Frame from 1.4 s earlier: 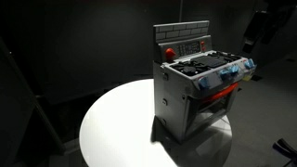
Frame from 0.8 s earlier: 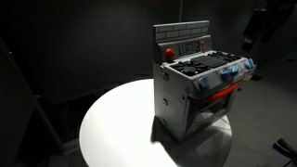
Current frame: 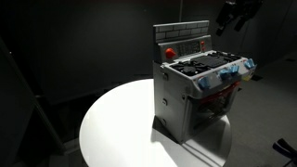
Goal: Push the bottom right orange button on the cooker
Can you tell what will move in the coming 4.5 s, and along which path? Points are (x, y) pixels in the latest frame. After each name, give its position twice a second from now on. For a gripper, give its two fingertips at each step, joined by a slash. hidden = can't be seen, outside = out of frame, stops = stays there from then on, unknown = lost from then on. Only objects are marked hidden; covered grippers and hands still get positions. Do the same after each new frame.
black robot gripper: (218, 35)/(237, 31) (214, 38)/(233, 34) (211, 41)/(229, 38) (208, 46)/(226, 42) (205, 48)/(223, 45) (203, 49)/(221, 46) (203, 49)/(221, 46) (204, 49)/(221, 46) (206, 48)/(226, 46) (215, 49)/(235, 47)

